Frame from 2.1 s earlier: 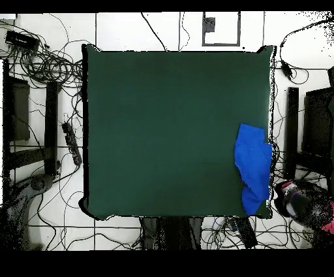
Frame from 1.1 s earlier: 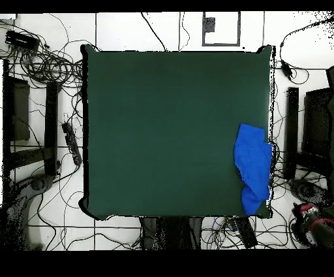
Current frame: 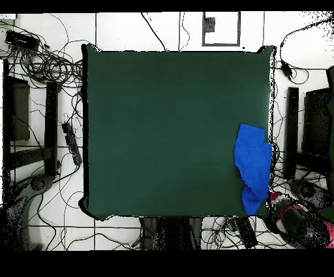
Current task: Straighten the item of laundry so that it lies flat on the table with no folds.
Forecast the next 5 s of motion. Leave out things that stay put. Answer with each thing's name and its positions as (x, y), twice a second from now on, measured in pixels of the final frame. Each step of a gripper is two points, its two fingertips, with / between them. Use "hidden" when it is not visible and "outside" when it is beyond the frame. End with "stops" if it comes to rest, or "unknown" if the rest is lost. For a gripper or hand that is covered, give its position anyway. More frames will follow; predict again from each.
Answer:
gripper: (271, 193)/(278, 201) (257, 185)/(264, 192) (242, 180)/(249, 187) (237, 178)/(244, 184) (236, 179)/(244, 185) (244, 181)/(251, 187) (247, 180)/(254, 186) (241, 178)/(241, 178) (242, 178)/(242, 178) (240, 178)/(240, 178) (237, 173)/(237, 173)

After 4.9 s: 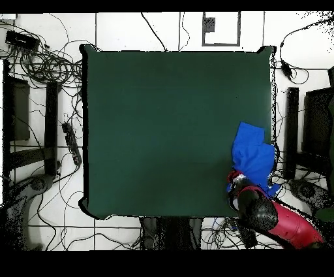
blue T-shirt: (253, 166) (249, 165) (242, 164) (238, 163) (237, 163) (234, 161) (231, 158) (228, 156) (222, 152) (213, 147) (209, 144)
gripper: (238, 174)/(238, 174) (229, 170)/(229, 170) (207, 162)/(207, 162) (203, 160)/(203, 160) (203, 158)/(203, 158) (197, 150)/(197, 150) (194, 145)/(194, 145) (192, 141)/(192, 141) (184, 139)/(184, 139) (176, 131)/(176, 131) (174, 126)/(174, 126)

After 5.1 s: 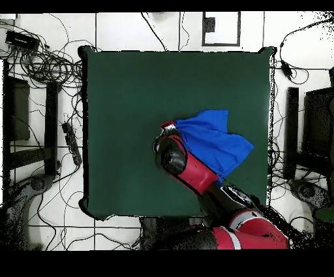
gripper: (174, 126)/(174, 126) (170, 118)/(174, 126) (172, 117)/(175, 126) (169, 123)/(172, 132) (157, 131)/(160, 141) (159, 140)/(161, 150) (165, 151)/(166, 161) (174, 156)/(174, 166) (175, 156)/(175, 165) stops

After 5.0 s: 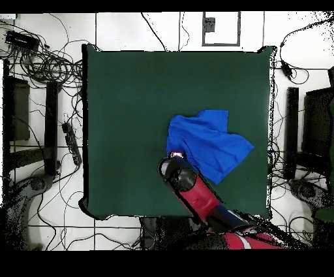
blue T-shirt: (208, 143) (208, 143) (207, 143) (203, 145) (199, 145) (199, 145) (197, 146) (190, 148) (175, 154) (169, 157) (169, 157)
gripper: (175, 156)/(174, 163) (174, 156)/(172, 159) (164, 156)/(164, 156) (152, 160)/(152, 160) (150, 163)/(150, 163) (150, 163)/(150, 163) (149, 163)/(149, 163) (140, 167)/(140, 167) (125, 180)/(125, 180) (124, 183)/(120, 191) (126, 184)/(123, 193)

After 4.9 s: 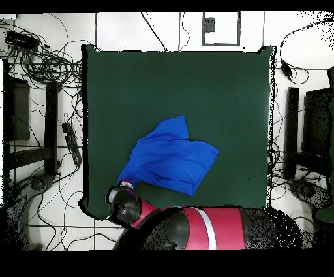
gripper: (125, 183)/(121, 192) (145, 193)/(140, 202) (175, 209)/(169, 218) (199, 212)/(192, 221) (219, 206)/(213, 215) (236, 202)/(229, 210) (259, 210)/(251, 218) (263, 215)/(255, 223) (255, 211)/(248, 220) (255, 213)/(249, 222) (256, 200)/(251, 209)

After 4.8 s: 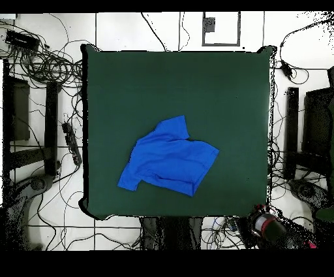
gripper: (256, 209)/(251, 218) (253, 194)/(248, 202) (243, 185)/(239, 193) (246, 173)/(241, 182) (260, 178)/(254, 187) (253, 175)/(246, 183) (244, 177)/(237, 185) (237, 182)/(230, 189) (230, 182)/(224, 190) (214, 177)/(209, 186) (198, 174)/(193, 182)

